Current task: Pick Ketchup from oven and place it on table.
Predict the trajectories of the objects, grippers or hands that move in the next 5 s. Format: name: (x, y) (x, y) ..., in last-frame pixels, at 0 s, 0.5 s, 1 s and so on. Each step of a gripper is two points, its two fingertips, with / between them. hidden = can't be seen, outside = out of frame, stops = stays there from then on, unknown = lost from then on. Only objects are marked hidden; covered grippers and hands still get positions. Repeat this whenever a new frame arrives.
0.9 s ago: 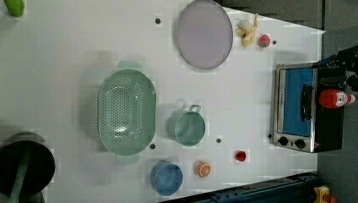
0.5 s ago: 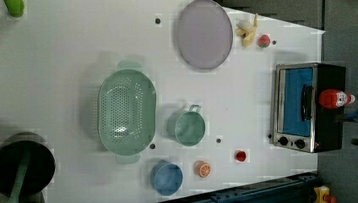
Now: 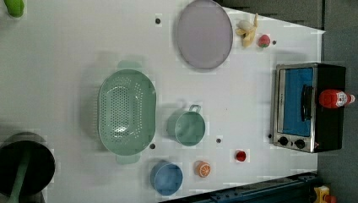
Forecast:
red ketchup bottle: (336, 99) (336, 99) (336, 99) (336, 99) (337, 101) (338, 102) (350, 99) hidden hidden (296, 78) (262, 96)
black robot gripper: outside outside outside (351, 88)/(353, 116) (341, 90)/(345, 115) (331, 92)/(337, 115) (343, 89)/(347, 110) outside outside (278, 84)/(291, 92) (246, 102)/(258, 107)

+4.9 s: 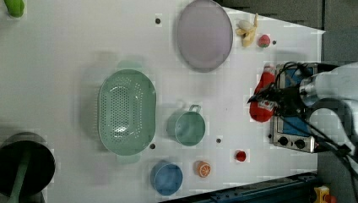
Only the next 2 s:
red ketchup bottle: (264, 95) (255, 97) (247, 108) (244, 112) (244, 112)
black robot gripper: (247, 102)/(260, 107) (240, 101)/(252, 107) (234, 104)/(250, 116) outside outside

